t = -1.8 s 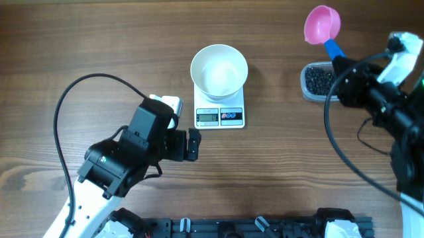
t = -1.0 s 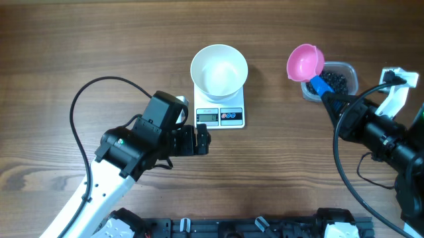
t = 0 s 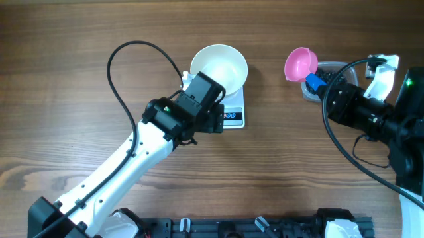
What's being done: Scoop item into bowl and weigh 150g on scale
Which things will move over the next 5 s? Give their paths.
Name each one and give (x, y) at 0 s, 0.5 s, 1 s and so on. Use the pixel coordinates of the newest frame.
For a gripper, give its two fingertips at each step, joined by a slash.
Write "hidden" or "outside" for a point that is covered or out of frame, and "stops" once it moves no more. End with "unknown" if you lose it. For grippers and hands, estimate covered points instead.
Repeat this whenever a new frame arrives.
pink scoop with blue handle: (305, 69) (308, 65) (317, 68) (326, 72) (333, 72) (347, 68) (353, 68) (347, 75) (346, 78) (341, 81) (333, 83)
robot's left gripper: (181, 113)/(216, 115) (180, 116)/(213, 122) (180, 117)/(213, 125) (174, 120)/(207, 130) (179, 114)/(211, 125) stops
robot's right gripper: (319, 89)/(321, 90) (320, 87)/(322, 87) (333, 88)/(336, 89) (337, 91)/(340, 92) (338, 91)/(340, 92) (365, 87)/(368, 88) (368, 81)/(370, 81) (357, 81)/(359, 82) (355, 83)/(358, 83) (345, 86)/(347, 86) (332, 90)/(335, 90)

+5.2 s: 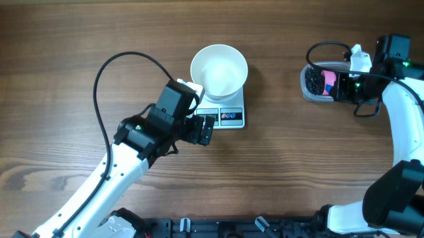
pink scoop with blue handle: (330, 84) (330, 84) (329, 82) (330, 82) (330, 82) (328, 81) (329, 80) (334, 80) (344, 77) (339, 60) (282, 54)
robot's right gripper: (331, 93)/(333, 93) (331, 93)/(333, 94) (331, 93)/(333, 93) (337, 93)/(339, 94) (335, 92)/(336, 93) (333, 92)/(335, 93) (335, 89)/(336, 90) (345, 90)/(346, 91) (358, 91)/(359, 93) (359, 78)/(358, 80) (302, 71)/(301, 72)

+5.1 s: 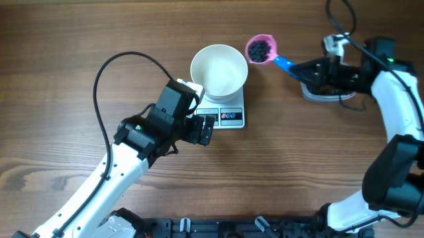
pink scoop with blue handle: (268, 54) (244, 60) (231, 63) (232, 60) (234, 58) (233, 56) (229, 55) (250, 43) (286, 58) (322, 74) (333, 81)
robot's right gripper: (290, 69)/(289, 70) (254, 63)/(254, 64) (245, 78)/(246, 77) (245, 78)/(246, 78) (246, 68)/(248, 67) (245, 71)/(247, 69) (246, 68)/(248, 66) (265, 58)/(267, 57) (362, 71)/(364, 71) (344, 97)/(346, 97) (332, 97)/(334, 97)

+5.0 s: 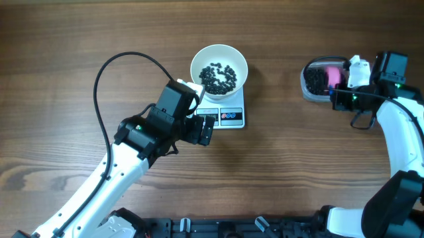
pink scoop with blue handle: (333, 81) (325, 82) (324, 82) (326, 82) (325, 81) (324, 79) (324, 78) (329, 78) (332, 71) (307, 57) (239, 48)
robot's right gripper: (332, 97)/(334, 97) (325, 99)/(327, 99) (329, 98)/(331, 98) (330, 98)/(332, 98) (329, 99)/(330, 99) (332, 97)/(333, 98) (330, 95)/(331, 96) (345, 97)/(346, 98) (343, 90)/(343, 91) (315, 80)/(315, 81) (256, 67)/(257, 68)

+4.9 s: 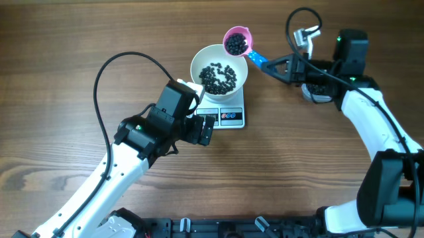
pink scoop with blue handle: (243, 46) (234, 56) (232, 56) (231, 56) (230, 55) (231, 54) (234, 51) (294, 66) (340, 78) (330, 81) (324, 83)
robot's right gripper: (262, 67)/(262, 67) (249, 75)/(250, 75) (244, 77)/(246, 76) (251, 75)/(253, 74) (249, 77)/(250, 76) (253, 75)/(254, 73) (253, 73)/(255, 71) (341, 83)/(343, 83) (340, 99)/(343, 99) (328, 98)/(330, 98) (323, 104)/(325, 103)

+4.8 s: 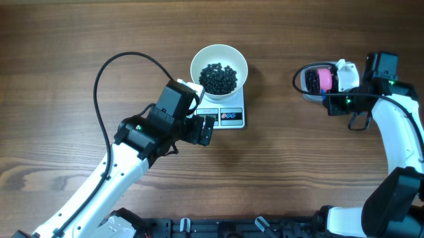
pink scoop with blue handle: (325, 82) (323, 83) (321, 83) (321, 82) (323, 82) (324, 81) (323, 80) (331, 79) (324, 62) (286, 62) (249, 61)
robot's right gripper: (324, 103)/(326, 102) (327, 103)/(329, 103) (322, 104)/(323, 104) (327, 102)/(328, 102) (327, 102)/(329, 102) (330, 100)/(332, 100) (329, 99)/(330, 100) (338, 98)/(339, 99) (333, 85)/(333, 86) (277, 75)/(277, 76) (238, 84)/(239, 84)

